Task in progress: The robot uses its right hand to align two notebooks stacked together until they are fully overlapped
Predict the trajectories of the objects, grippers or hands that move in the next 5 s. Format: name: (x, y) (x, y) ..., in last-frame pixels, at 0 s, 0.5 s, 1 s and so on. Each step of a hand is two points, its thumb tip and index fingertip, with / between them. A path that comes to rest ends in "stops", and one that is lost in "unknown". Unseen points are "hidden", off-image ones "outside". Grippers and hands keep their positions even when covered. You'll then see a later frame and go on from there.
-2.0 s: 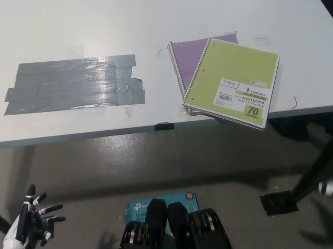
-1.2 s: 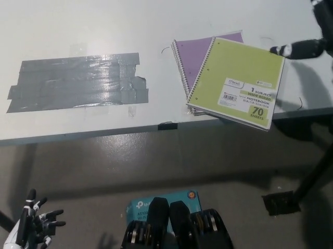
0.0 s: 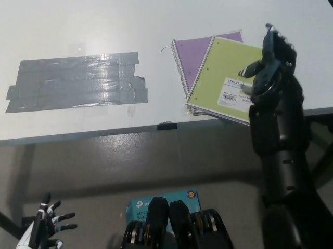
left robot hand: (48, 194)/(60, 202) (54, 195)/(66, 203) (60, 193)/(71, 201) (63, 191)/(74, 199) (65, 191)/(76, 199) (65, 191)/(77, 200) (68, 192)/(80, 201) (70, 192)/(81, 201) (72, 192)/(84, 200) (77, 191)/(88, 199) (80, 191)/(91, 198)
right robot hand: (239, 74)/(266, 25) (225, 92)/(245, 45) (219, 95)/(241, 61) (217, 94)/(236, 71) (219, 95)/(235, 73) (223, 98)/(235, 76) (226, 101)/(232, 81) (230, 102)/(230, 82) (233, 101)/(230, 82) (233, 100)/(229, 83) (231, 98)/(227, 82)

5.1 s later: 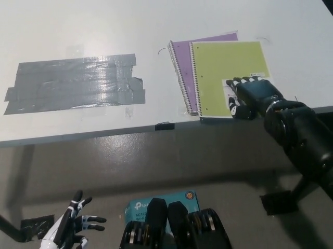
green spiral notebook: (233, 78) (239, 77) (240, 77) (239, 77) (237, 76) (238, 76) (237, 77) (229, 76) (224, 75) (221, 74) (218, 72)
left robot hand: (80, 191)/(92, 198) (80, 191)/(91, 198) (77, 193)/(88, 200) (78, 197)/(89, 204) (82, 194)/(93, 202) (84, 191)/(95, 198) (85, 190)/(96, 197) (85, 189)/(97, 197) (86, 189)/(98, 196) (88, 189)/(100, 196) (93, 187)/(106, 194)
right robot hand: (231, 98)/(226, 81) (239, 100)/(240, 65) (242, 61)/(237, 27) (227, 73)/(227, 43) (229, 92)/(236, 73) (231, 93)/(238, 75) (231, 94)/(236, 78) (224, 94)/(228, 78) (218, 94)/(223, 77) (215, 93)/(221, 75) (211, 91)/(218, 73)

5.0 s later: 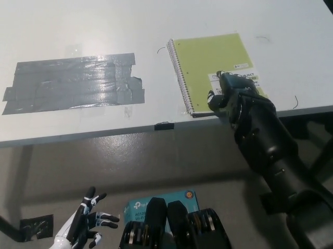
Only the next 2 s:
left robot hand: (93, 187)/(106, 194) (91, 187)/(104, 194) (86, 192)/(100, 198) (80, 201)/(94, 209) (75, 208)/(88, 216)
right robot hand: (211, 91)/(218, 73) (210, 95)/(221, 70) (207, 74)/(225, 40) (203, 35)/(221, 0) outside

